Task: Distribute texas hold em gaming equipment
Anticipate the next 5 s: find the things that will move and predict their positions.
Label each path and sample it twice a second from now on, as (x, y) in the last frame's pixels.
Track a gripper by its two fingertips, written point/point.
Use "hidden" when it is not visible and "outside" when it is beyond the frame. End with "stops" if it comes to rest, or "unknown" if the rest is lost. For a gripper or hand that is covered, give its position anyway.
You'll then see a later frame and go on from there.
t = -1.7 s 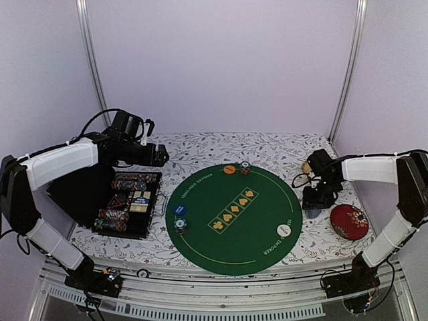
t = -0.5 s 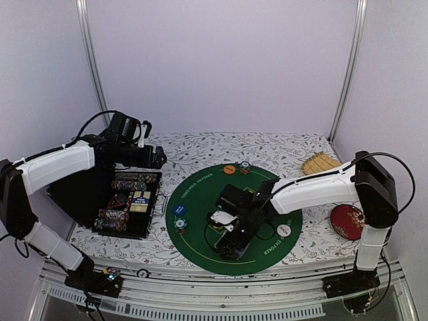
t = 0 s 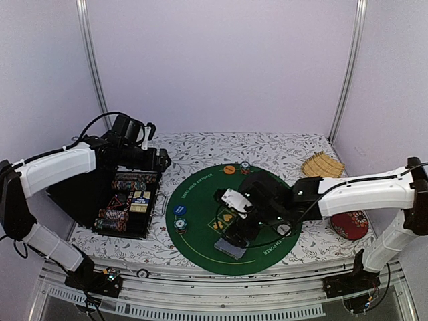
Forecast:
blue-backed card deck: (231, 247) (231, 245) (231, 244) (228, 244) (226, 240) (226, 231) (225, 225) (220, 220) (218, 215) (216, 209) (214, 210)
blue-backed playing card: (231, 246) (231, 244) (231, 244) (228, 244) (226, 239) (226, 231) (225, 224) (220, 219) (218, 215) (216, 208) (214, 209)
robot's left gripper: (148, 162)/(171, 163) (183, 188)/(203, 194) (193, 203)/(213, 208) (194, 205)/(213, 210) (195, 207)/(214, 212) (199, 211)/(217, 216) (210, 208)/(222, 212) (215, 210)/(220, 212) (218, 207)/(218, 207) (216, 199)/(216, 199) (215, 201)/(216, 201)
robot's right gripper: (224, 238)/(240, 213) (233, 238)/(249, 213) (233, 265)/(245, 241) (228, 258)/(237, 243) (227, 254)/(233, 242) (234, 252)/(238, 239) (226, 232)/(231, 218) (223, 226)/(228, 212) (221, 229)/(230, 198) (219, 216)/(224, 194) (218, 216)/(223, 195)

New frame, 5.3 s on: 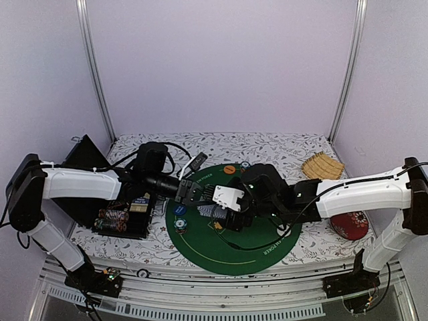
blue-backed card deck: (213, 211) (215, 208) (216, 205) (217, 203) (216, 201) (216, 199) (216, 199) (217, 198) stops
blue-backed playing card: (213, 210) (215, 207) (216, 205) (216, 202) (215, 200) (215, 199) (214, 198) (213, 196) (212, 195) (213, 194) (213, 191)
robot's left gripper: (215, 202)/(215, 202) (215, 201)/(216, 201) (214, 204)/(217, 204) (212, 196)/(217, 196) (209, 190)/(217, 190) (206, 189)/(213, 190) (203, 188)/(213, 190) (202, 184)/(207, 186) (201, 181)/(206, 182) (204, 182)/(204, 182) (204, 178)/(204, 178)
robot's right gripper: (217, 218)/(225, 188) (217, 214)/(222, 195) (218, 210)/(223, 192) (217, 209)/(222, 193) (218, 209)/(223, 192) (218, 208)/(223, 191) (218, 207)/(223, 191) (218, 205)/(223, 189) stops

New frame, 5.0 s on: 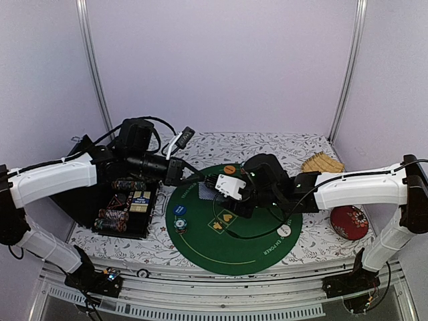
blue-backed card deck: (218, 195) (218, 196) (218, 197) (218, 197) (219, 196) (221, 195) (224, 194) (228, 192) (230, 191) (233, 190) (236, 187)
blue-backed playing card: (213, 191) (212, 192) (211, 194) (210, 193) (209, 189) (201, 174) (189, 175) (176, 180) (173, 181) (202, 166) (217, 166)
blue-backed playing card: hidden hidden hidden hidden hidden (221, 194) (224, 193) (228, 192) (230, 191) (233, 189) (236, 187)
robot's left gripper: (204, 178)/(204, 178) (204, 179)/(204, 179) (201, 180)/(206, 182) (201, 185)/(204, 186) (200, 184)/(200, 184) (189, 169)/(189, 169) (167, 164)/(167, 164) (164, 177)/(164, 177) (163, 179)/(163, 179) (190, 163)/(190, 163) (205, 163)/(205, 163)
robot's right gripper: (220, 203)/(224, 188) (219, 206)/(223, 191) (219, 207)/(223, 192) (219, 207)/(223, 192) (220, 206)/(225, 192) (225, 206)/(229, 192) (229, 201)/(233, 187) (233, 202)/(238, 188) (234, 202)/(239, 188) (238, 201)/(243, 187) (240, 198)/(245, 184)

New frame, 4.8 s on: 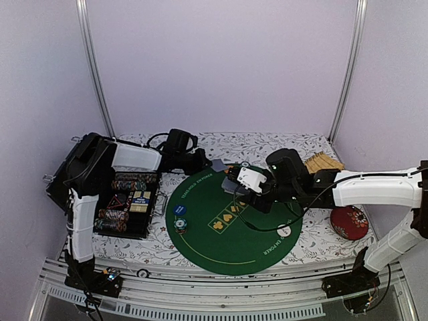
blue-backed card deck: (235, 187) (238, 188) (240, 188) (238, 187) (232, 185) (227, 186) (226, 188) (225, 191) (225, 191) (226, 187) (228, 187)
blue-backed playing card: (235, 187) (238, 187) (240, 187) (238, 186) (232, 185) (227, 185) (226, 187) (225, 190) (224, 190) (226, 187) (227, 186)
robot's left gripper: (210, 164)/(210, 164) (205, 170)/(205, 170) (206, 175)/(212, 166) (199, 162)/(208, 153) (206, 165)/(213, 166) (216, 183)/(221, 184) (224, 184)/(225, 184) (227, 186)/(227, 186) (226, 185)/(227, 185) (225, 182)/(229, 182) (223, 174)/(228, 175)
robot's right gripper: (239, 198)/(244, 184) (242, 200)/(248, 187) (244, 199)/(250, 186) (244, 201)/(250, 187) (234, 197)/(238, 183) (229, 196)/(233, 182) (227, 196)/(232, 182) (224, 200)/(232, 172) (225, 197)/(230, 179) (227, 194)/(232, 178) (229, 195)/(234, 180)

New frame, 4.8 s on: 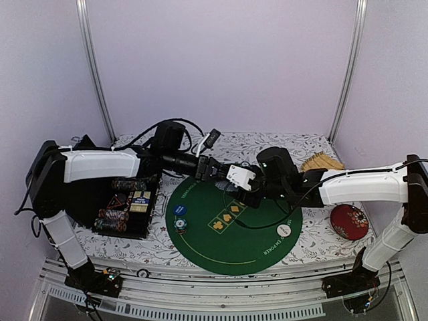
blue-backed card deck: (227, 187) (228, 187) (229, 187) (230, 188) (233, 187) (236, 187) (236, 187) (236, 186) (236, 185) (233, 184) (231, 184)
blue-backed playing card: (227, 186) (226, 185) (224, 184) (222, 182) (198, 174) (178, 173) (178, 187) (179, 194) stops
robot's left gripper: (226, 174)/(231, 175) (220, 173)/(225, 175) (216, 171)/(220, 173) (217, 174)/(217, 174) (195, 161)/(195, 161) (168, 187)/(168, 187) (168, 195)/(168, 195) (161, 189)/(167, 186) (186, 149)/(200, 150) (216, 172)/(226, 177) (222, 174)/(225, 175)
robot's right gripper: (228, 194)/(233, 178) (229, 196)/(234, 181) (229, 196)/(234, 181) (230, 196)/(235, 181) (235, 195)/(241, 181) (236, 196)/(242, 182) (236, 195)/(242, 181) (237, 195)/(242, 181) (237, 196)/(242, 181) (232, 193)/(237, 178) (229, 194)/(234, 179)

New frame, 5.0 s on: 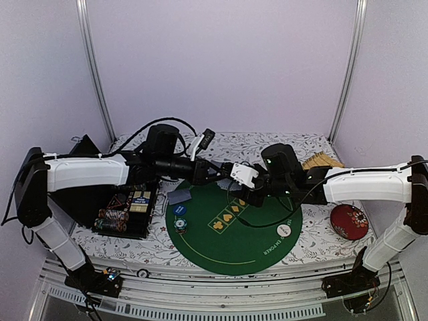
blue-backed card deck: (231, 184) (231, 184) (231, 184) (234, 180) (239, 175) (245, 177) (248, 178) stops
blue-backed playing card: (229, 183) (225, 179) (214, 165) (198, 151) (201, 143) (209, 149) (215, 156) (215, 164) stops
robot's left gripper: (221, 173)/(225, 175) (218, 169)/(220, 170) (207, 162)/(207, 162) (191, 154)/(191, 154) (195, 148)/(195, 148) (207, 147)/(207, 147) (211, 157)/(211, 157) (209, 164)/(210, 162) (214, 169)/(216, 164) (211, 175)/(214, 169) (196, 147)/(204, 138)
robot's right gripper: (229, 194)/(234, 179) (229, 194)/(234, 179) (231, 193)/(235, 179) (234, 191)/(239, 178) (238, 186)/(245, 174) (245, 190)/(253, 178) (247, 189)/(255, 177) stops

